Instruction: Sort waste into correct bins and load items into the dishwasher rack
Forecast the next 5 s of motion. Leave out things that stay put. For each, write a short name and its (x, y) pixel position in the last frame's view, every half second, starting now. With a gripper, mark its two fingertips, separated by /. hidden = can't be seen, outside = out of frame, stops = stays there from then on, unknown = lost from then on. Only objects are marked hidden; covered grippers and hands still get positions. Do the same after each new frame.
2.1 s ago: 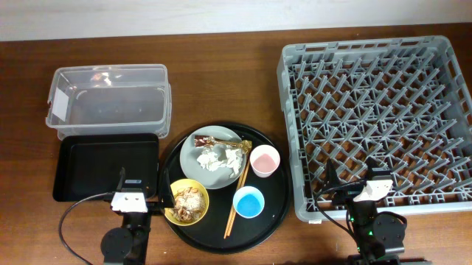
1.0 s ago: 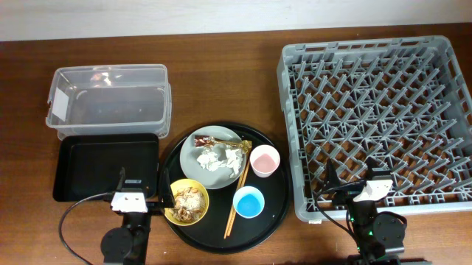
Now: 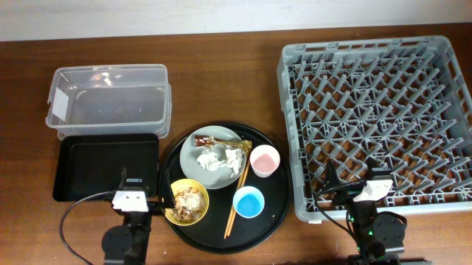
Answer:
small crumpled white tissue: (209, 160) (209, 160) (209, 160) (209, 160) (209, 160) hidden (147, 103) (147, 103) hidden (147, 103) (147, 103)
large crumpled white tissue: (233, 160) (233, 160) (233, 160) (233, 160) (233, 160) (232, 160) (231, 159) (229, 158) (166, 93) (139, 110) (139, 110)
gold and brown wrapper: (223, 143) (223, 143) (223, 143) (223, 143) (223, 143) (223, 143) (222, 144) (220, 150) (150, 95) (119, 121) (119, 121)
robot's left gripper: (126, 169)/(166, 170) (129, 162)/(170, 164) (166, 146)/(199, 151) (193, 155)/(207, 158) (188, 148)/(188, 148) (135, 95)/(156, 94) (211, 132)/(230, 151) (222, 150)/(222, 150) (153, 97)/(153, 97) (104, 99)/(129, 92) (185, 179)/(220, 178)

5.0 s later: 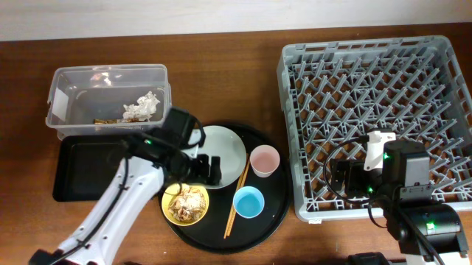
yellow bowl: (185, 202) (185, 202) (179, 194) (163, 176) (138, 167) (131, 154) (129, 145) (139, 141) (185, 138) (216, 145) (221, 154)
food scraps: (187, 204) (187, 204) (181, 197) (165, 178) (132, 173) (128, 168) (131, 166) stops
robot's left gripper: (185, 179)/(220, 178) (199, 197)/(221, 197) (207, 202)/(213, 203) (201, 177)/(201, 177) (143, 157)/(143, 157) (127, 137)/(127, 137) (127, 136)/(127, 136) (125, 134)/(125, 134) (204, 146)/(204, 146) (221, 160)/(235, 166) (224, 195)/(241, 206)

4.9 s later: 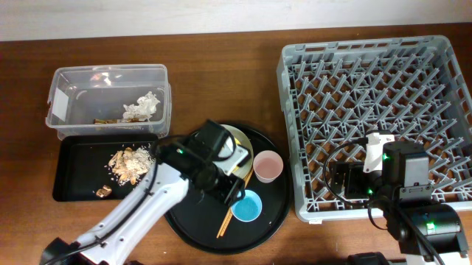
blue cup: (246, 205) (242, 208) (242, 139) (262, 144) (275, 146) (277, 142) (361, 130) (361, 148) (358, 149) stops
pink cup: (268, 166) (268, 166) (268, 166) (268, 166) (268, 166) (268, 166) (268, 166) (268, 166) (267, 169) (267, 173) (243, 122)
robot's left gripper: (226, 186)/(242, 196) (230, 203)/(230, 203) (228, 137)/(228, 137) (260, 148)/(260, 148) (269, 146)/(269, 146) (257, 150)/(261, 150) (156, 156)/(170, 154) (148, 160)/(163, 157) (189, 144)/(208, 148) (257, 167)/(263, 170) (233, 122)/(233, 122)
robot's right gripper: (331, 165)/(370, 165) (331, 166)/(370, 166) (292, 172)/(319, 162) (280, 165)/(276, 141) (280, 165)/(276, 142) (277, 155)/(280, 143) (352, 141)/(374, 141) (350, 143)/(383, 148) (345, 147)/(381, 154) (344, 146)/(379, 153) (321, 142)/(346, 141)

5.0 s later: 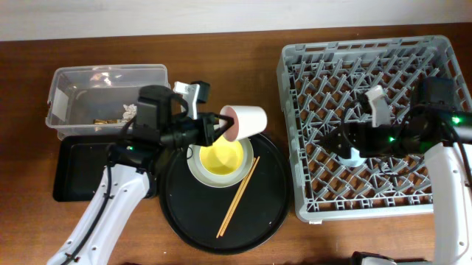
yellow bowl: (221, 154) (221, 154) (221, 154) (221, 154) (221, 154) (221, 154) (221, 154) (221, 154) (221, 154) (272, 122) (336, 83)
pink cup: (243, 122) (265, 137) (265, 141) (341, 110) (358, 107) (349, 114) hidden (345, 117) stops
robot's left gripper: (233, 122)/(233, 122) (257, 136)/(257, 136) (255, 137)/(260, 139) (181, 146)/(202, 145) (179, 150)/(200, 148) (155, 174)/(185, 171) (114, 188)/(156, 183) (111, 180)/(152, 172) (101, 184)/(142, 171) stops
robot's right gripper: (321, 142)/(346, 141) (266, 155)/(266, 132) (265, 152)/(267, 139) (354, 107)/(375, 108) (346, 103)/(379, 108) (336, 110)/(370, 117) (309, 125)/(347, 121) (241, 149)/(270, 134) (234, 157)/(244, 156) (278, 103)/(278, 103) (389, 51)/(390, 51)

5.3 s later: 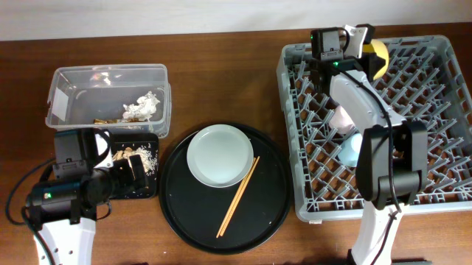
yellow bowl: (375, 60) hidden (330, 82) (330, 82) (330, 82) hidden (330, 82) stops
grey plate: (220, 155) (220, 155) (220, 155) (218, 156) (251, 124) (300, 80) (301, 88) (308, 91) stops
robot's right gripper: (382, 63)/(382, 63) (351, 87)/(367, 84) (279, 123)/(311, 119) (237, 153)/(257, 149) (257, 141)/(257, 141) (359, 73)/(359, 73) (298, 99)/(333, 95) (242, 181)/(274, 174) (237, 201)/(268, 198) (247, 198)/(276, 199) (235, 196)/(266, 195)

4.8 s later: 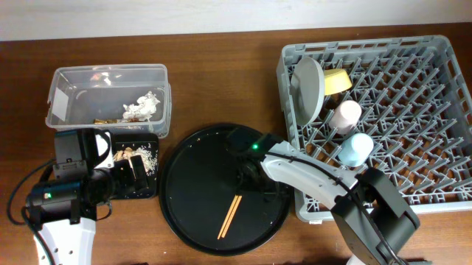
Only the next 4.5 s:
wooden chopstick: (240, 197) (240, 197) (249, 199) (259, 202) (270, 183) (310, 141) hidden hidden hidden hidden
wooden chopstick: (235, 198) (235, 198) (235, 198) (235, 197) (235, 197) (235, 197) (235, 197) (235, 197) (239, 198) (247, 198)
robot's right gripper: (246, 192)/(277, 193) (237, 200)/(267, 198) (240, 199)/(270, 198) (253, 198)/(267, 200) (255, 185)/(256, 185) (310, 136)/(310, 136) (279, 145)/(297, 141) (236, 197)/(257, 195) (231, 190)/(251, 188) (247, 190)/(247, 190)

